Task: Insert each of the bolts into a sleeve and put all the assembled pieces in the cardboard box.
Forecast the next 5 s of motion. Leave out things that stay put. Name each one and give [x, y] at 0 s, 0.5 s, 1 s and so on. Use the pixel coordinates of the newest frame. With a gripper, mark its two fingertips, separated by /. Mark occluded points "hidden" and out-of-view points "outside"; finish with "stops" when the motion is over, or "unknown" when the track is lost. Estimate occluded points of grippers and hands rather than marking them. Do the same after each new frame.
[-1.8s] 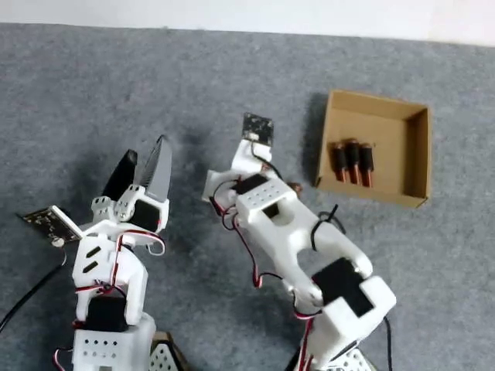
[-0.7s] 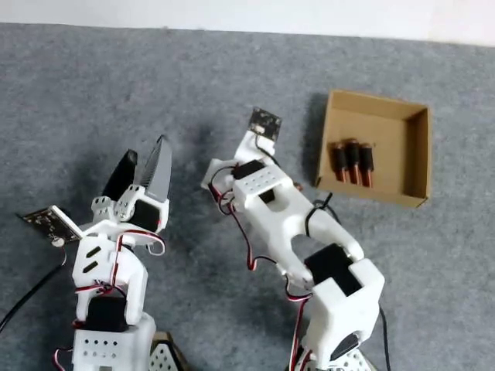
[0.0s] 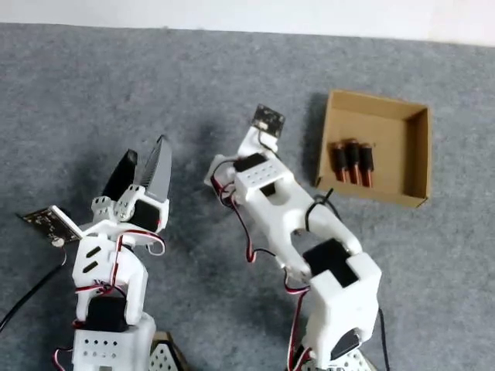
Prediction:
black sleeve: hidden hidden hidden hidden hidden [288, 165] [316, 172] [325, 173] [325, 173] [324, 178] [324, 180]
left gripper: [132, 151]/[163, 136] [132, 151]/[163, 136] [132, 151]/[163, 136] [134, 152]/[165, 137] [143, 153]/[175, 139] [171, 159]/[206, 155] [215, 179]/[255, 187] [230, 197]/[272, 203] [235, 202]/[277, 205] [240, 194]/[286, 199] [242, 188]/[290, 194]
right gripper: [231, 182]/[245, 188] [236, 179]/[249, 186] [242, 176]/[256, 182] [254, 167]/[268, 172] [262, 166]/[277, 170] [281, 168]/[295, 171] [308, 174]/[322, 177] [317, 177]/[330, 179] [317, 177]/[330, 179] [317, 182]/[330, 184] [316, 184]/[329, 186]

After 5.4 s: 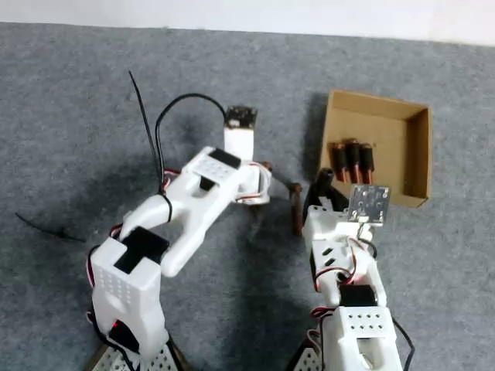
copper bolt: [261, 188] [254, 185] [246, 182] [245, 182] [245, 182] [245, 182] [245, 182] [244, 182] [240, 184] [234, 184] [222, 183]
black sleeve: [324, 180] [324, 180] [324, 180] [324, 180] [324, 180] [324, 180] [324, 180] [322, 180] [317, 180] [309, 181] [295, 183]
left gripper: [242, 185]/[290, 191] [241, 183]/[272, 187] [240, 180]/[254, 182] [239, 177]/[251, 179] [239, 175]/[251, 177] [239, 174]/[251, 176] [238, 173]/[251, 175] [237, 173]/[250, 175] [235, 174]/[248, 177] [229, 174]/[241, 177] [217, 172]/[230, 174]
right gripper: [316, 184]/[329, 186] [316, 184]/[329, 186] [316, 184]/[329, 186] [316, 184]/[329, 186] [316, 184]/[329, 186] [316, 184]/[329, 186] [316, 184]/[329, 186] [314, 184]/[328, 187] [309, 185]/[323, 187] [300, 187]/[315, 188] [287, 190]/[301, 190]

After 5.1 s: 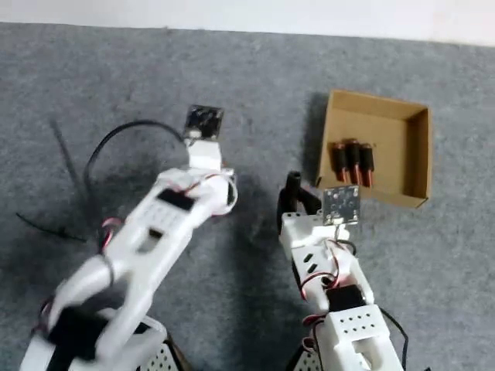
copper bolt: [220, 183] [223, 172] [235, 168] [242, 170] [239, 169] [228, 163] [226, 160] [234, 169] [235, 169] [239, 172] [244, 174]
black sleeve: [292, 184] [271, 190] [262, 193] [262, 194] [251, 197] [241, 191] [240, 185] [247, 185] stops
left gripper: [214, 172]/[227, 174] [218, 163]/[231, 166] [226, 161]/[242, 162] [230, 162]/[248, 162] [227, 161]/[244, 161] [216, 155]/[233, 154] [213, 154]/[230, 152] [220, 162]/[239, 162] [222, 163]/[240, 162] [229, 168]/[247, 169] [236, 173]/[254, 176]
right gripper: [285, 190]/[299, 190] [265, 198]/[279, 196] [256, 202]/[270, 198] [256, 202]/[270, 198] [244, 206]/[258, 201] [235, 197]/[248, 190] [233, 189]/[247, 182] [241, 188]/[254, 181] stops

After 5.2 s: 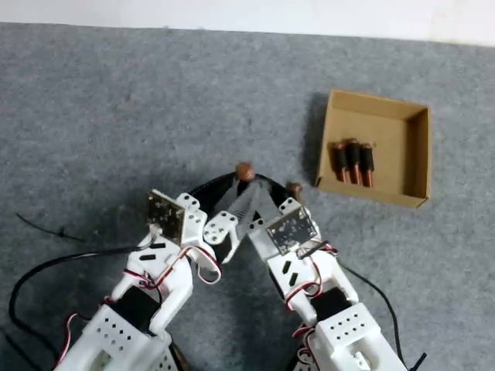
copper bolt: [245, 175] [247, 179] [246, 179] [260, 175] [298, 164] [336, 159] [355, 157] [379, 150] [381, 151] [381, 161] [377, 164]
black sleeve: [247, 184] [247, 184] [247, 184] [261, 180] [297, 168] [334, 162] [353, 159] [380, 149] [383, 149] [386, 154] [377, 157]
left gripper: [238, 175]/[257, 179] [241, 176]/[258, 182] [230, 173]/[253, 179] [186, 157]/[210, 157] [180, 156]/[201, 155] [181, 160]/[201, 158] stops
right gripper: [242, 185]/[256, 177] [242, 185]/[257, 178] [242, 185]/[257, 178] [254, 181]/[269, 174] [289, 170]/[306, 167] [324, 163]/[342, 164] [344, 158]/[360, 164] [370, 146]/[384, 156] [371, 146]/[386, 157] [368, 150]/[389, 163] [365, 153]/[390, 166]

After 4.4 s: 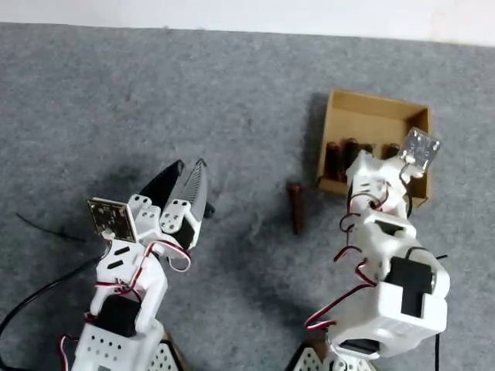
black sleeve: [387, 154] [379, 157] stops
left gripper: [182, 162]/[202, 160] [180, 161]/[200, 159] [169, 158]/[189, 155] [152, 152]/[172, 149] [134, 147]/[155, 142] [117, 156]/[138, 149] [101, 168]/[120, 158] [94, 172]/[113, 162] stops
right gripper: [369, 149]/[389, 162] [366, 152]/[390, 165] [353, 156]/[378, 166] [334, 160]/[359, 167] [315, 163]/[340, 167] [267, 178]/[290, 175] [213, 196]/[233, 184] [192, 206]/[210, 192] [195, 212]/[208, 198] [205, 208]/[218, 196] [215, 204]/[227, 193]

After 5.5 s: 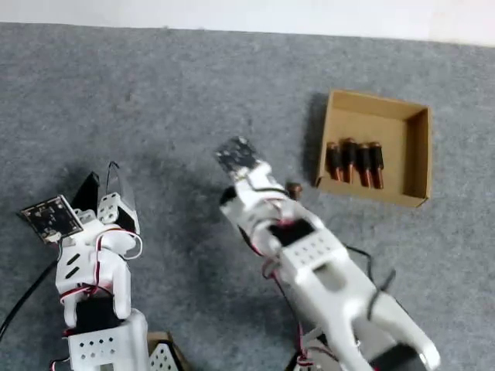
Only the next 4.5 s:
black sleeve: [231, 196] [284, 193] [330, 178] [352, 190] [357, 216] [347, 248] [344, 260] stops
left gripper: [94, 172]/[113, 162] [103, 172]/[123, 164] [118, 172]/[139, 167] [121, 172]/[142, 168] [121, 172]/[142, 168] [121, 172]/[142, 168] [120, 190]/[142, 187] [119, 236]/[140, 234] [118, 263]/[139, 263] [118, 263]/[139, 263]
right gripper: [225, 200]/[237, 191] [276, 195]/[291, 190] [322, 179]/[338, 178] [343, 189]/[360, 190] [348, 214]/[365, 216] [339, 245]/[355, 249] [336, 259]/[352, 262] stops

